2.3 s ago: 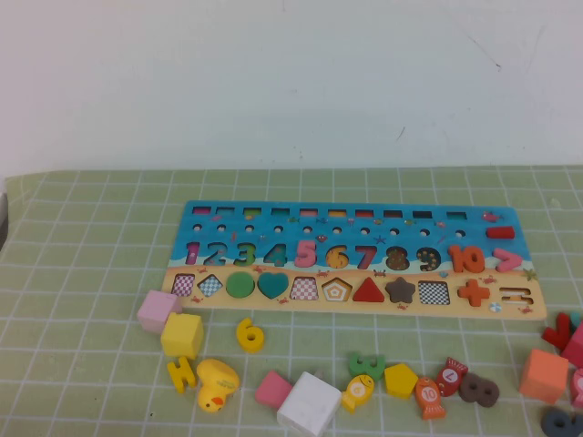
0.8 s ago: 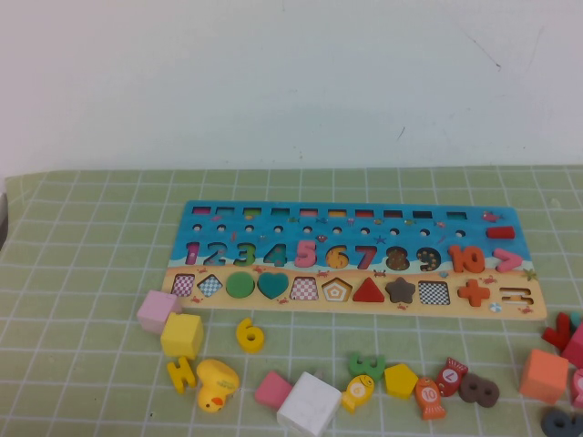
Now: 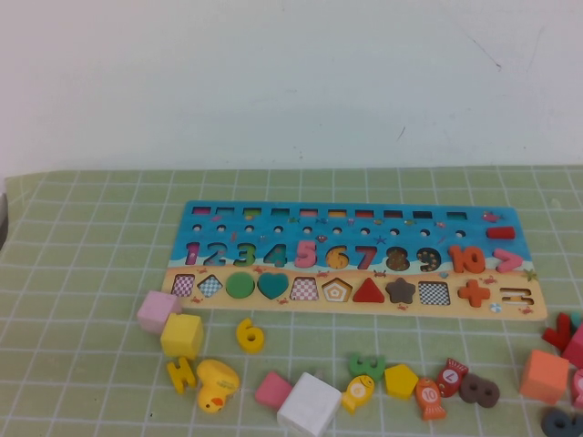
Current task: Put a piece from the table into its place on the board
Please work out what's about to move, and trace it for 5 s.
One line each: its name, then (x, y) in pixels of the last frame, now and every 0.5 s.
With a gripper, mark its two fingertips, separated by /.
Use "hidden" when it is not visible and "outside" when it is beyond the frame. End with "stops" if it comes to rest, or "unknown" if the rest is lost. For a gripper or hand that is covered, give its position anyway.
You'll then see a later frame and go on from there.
robot's left gripper: outside outside (47, 229)/(47, 229) (207, 286)/(217, 283) (252, 290)/(288, 289) (241, 307)/(275, 300) (241, 315)/(274, 306) (242, 325)/(274, 316) (245, 323)/(267, 316) (240, 318)/(263, 319) (241, 316)/(264, 320)

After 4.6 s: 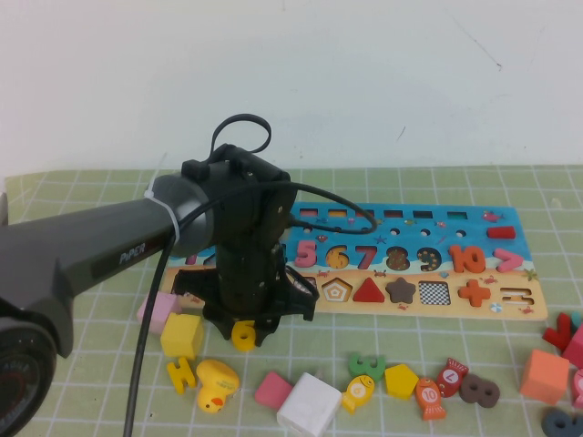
yellow number 6 piece: (243, 333) (244, 332) (261, 325) (318, 231) (341, 253) (335, 254) (329, 243) (328, 250) (329, 255) stops
robot's left gripper: (240, 317)/(263, 320) (241, 316)/(264, 320) (258, 307)/(282, 310) (316, 212)/(339, 213) (339, 234)/(360, 234) (332, 234)/(353, 235) (323, 222)/(344, 225) (323, 237)/(344, 240) (324, 237)/(345, 240) (321, 238)/(349, 241) (323, 189)/(341, 192)

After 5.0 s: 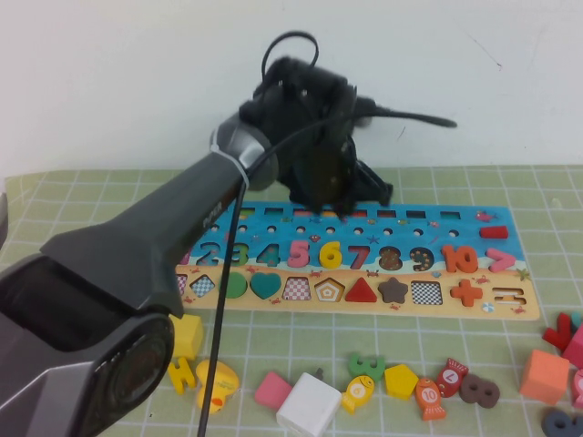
robot's left gripper: (323, 189)/(341, 192) (267, 9)/(267, 9) outside (14, 76)/(14, 76) (107, 285)/(107, 285) (82, 318)/(82, 318) outside outside outside outside outside

